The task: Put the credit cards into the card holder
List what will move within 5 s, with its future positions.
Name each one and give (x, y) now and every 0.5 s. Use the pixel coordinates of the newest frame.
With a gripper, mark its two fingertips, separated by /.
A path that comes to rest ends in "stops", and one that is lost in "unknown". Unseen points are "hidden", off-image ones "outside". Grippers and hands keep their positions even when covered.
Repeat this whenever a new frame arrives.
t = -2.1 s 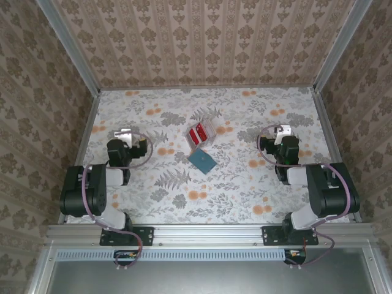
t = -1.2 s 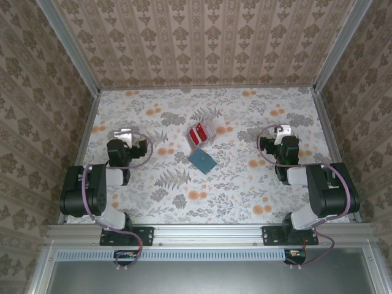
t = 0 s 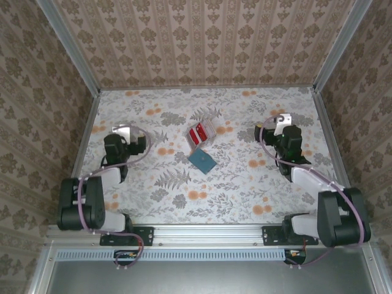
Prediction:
teal card holder: (202, 161) (202, 161) (202, 161) (202, 161) (203, 161) (204, 161) (204, 164) (204, 167) stops
robot's left gripper: (119, 136)/(140, 137) (118, 144)/(137, 136) (159, 173)/(178, 170) (159, 174)/(178, 170) (158, 173)/(176, 168) (159, 174)/(178, 169) (166, 170)/(184, 165) (170, 169)/(188, 165) (187, 164)/(206, 165) (182, 165)/(200, 164) (177, 168)/(194, 163)
robot's right gripper: (259, 126)/(281, 125) (243, 131)/(260, 135) (212, 167)/(229, 164) (196, 162)/(209, 156) (199, 158)/(209, 154) (204, 155)/(205, 154) (205, 158)/(205, 158) (223, 164)/(223, 164) (217, 165)/(231, 166) (213, 160)/(222, 160) (204, 166)/(210, 165)

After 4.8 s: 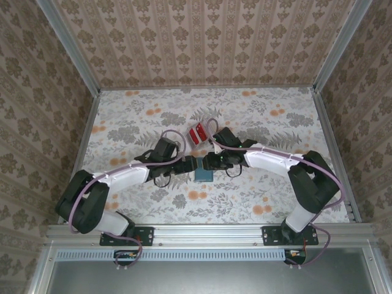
robot's left gripper: (177, 169)/(194, 165) (180, 169)/(195, 164) (185, 168)/(199, 163) (192, 168)/(203, 163) (194, 167)/(205, 162) (195, 167)/(206, 163) (186, 169)/(197, 164) (181, 177)/(191, 173) (190, 174)/(196, 172) (197, 173)/(199, 172) (200, 174)/(200, 174)
robot's right gripper: (205, 166)/(211, 165) (206, 166)/(213, 166) (206, 169)/(212, 169) (206, 169)/(212, 169) (206, 169)/(213, 169) (208, 169)/(214, 170) (204, 166)/(210, 167) (206, 167)/(212, 168) (210, 170)/(216, 170) (208, 170)/(214, 171) (198, 164)/(203, 165)

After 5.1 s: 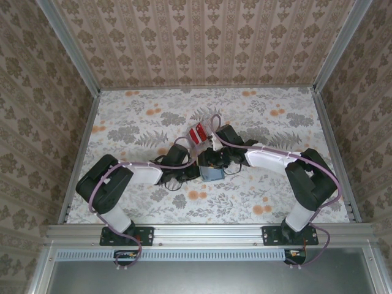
teal card holder: (211, 168) (203, 170) (203, 170) (202, 167) (203, 167) (203, 166) (201, 165) (200, 165) stops
robot's left gripper: (200, 174)/(200, 174) (182, 175)/(182, 175) (177, 175)/(178, 175) (180, 174)/(184, 173) (184, 172)/(188, 170) (186, 167)/(186, 167) (186, 167)/(186, 167) (185, 167)/(185, 167) (185, 167)/(185, 167) (184, 167)/(184, 167) (182, 168)/(182, 168)
robot's right gripper: (198, 164)/(203, 165) (195, 167)/(200, 168) (199, 166)/(205, 167) (200, 167)/(206, 168) (201, 166)/(206, 168) (201, 165)/(206, 167) (196, 166)/(206, 167) (194, 168)/(205, 170) (191, 167)/(202, 168) (197, 168)/(205, 168) (213, 161)/(222, 161)

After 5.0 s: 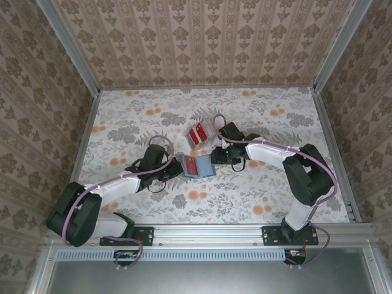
robot's left gripper: (182, 168)/(182, 168) (180, 171)/(180, 171) (179, 173)/(179, 173) (179, 174)/(179, 174) (179, 174)/(179, 174) (179, 175)/(179, 175) (178, 176)/(178, 176) (172, 176)/(177, 174) (162, 175)/(168, 172) (164, 175)/(170, 172) (172, 167)/(177, 164)
robot's right gripper: (213, 161)/(222, 161) (203, 163)/(212, 163) (201, 168)/(210, 168) (196, 168)/(205, 168) (193, 168)/(203, 167) (186, 169)/(196, 168) (183, 171)/(193, 171) (181, 171)/(190, 171) (181, 166)/(190, 166) (198, 138)/(208, 138) (198, 134)/(207, 132)

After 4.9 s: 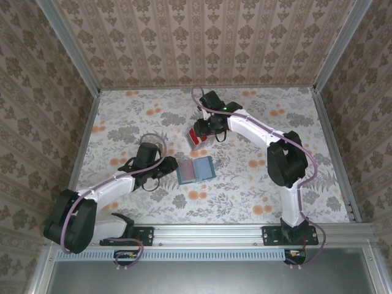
robot's left gripper: (170, 167)/(176, 164) (174, 167)/(180, 164) (176, 166)/(182, 164) (176, 167)/(182, 164) (177, 168)/(183, 165) (178, 168)/(184, 165) (178, 168)/(184, 165) stops
robot's right gripper: (198, 133)/(208, 131) (192, 137)/(200, 134) (194, 136)/(200, 134) (194, 138)/(200, 134) (195, 135)/(198, 133) (195, 135)/(199, 133) (196, 135)/(200, 133) (198, 134)/(201, 132) (199, 133)/(202, 131) (202, 129)/(202, 129) (204, 131)/(209, 129)

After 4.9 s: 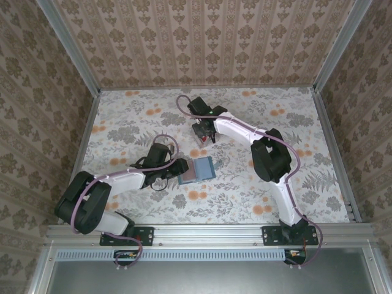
orange credit card: hidden hidden hidden hidden hidden hidden hidden hidden (218, 128) (212, 131) (203, 137)
robot's left gripper: (181, 169)/(187, 167) (183, 165)/(189, 162) (185, 162)/(191, 159) (185, 163)/(191, 160) (186, 163)/(192, 161) (187, 164)/(193, 162) (187, 165)/(194, 162) (188, 165)/(195, 163) (185, 163)/(192, 161) (181, 163)/(187, 160) (189, 153)/(193, 150)
robot's right gripper: (202, 131)/(207, 129) (215, 117)/(222, 115) (214, 126)/(222, 125) (208, 127)/(216, 126) (206, 128)/(214, 127) (206, 128)/(213, 127) (208, 125)/(213, 125) (213, 122)/(214, 122) (220, 118)/(221, 118) (218, 155)/(218, 155) (202, 144)/(202, 144)

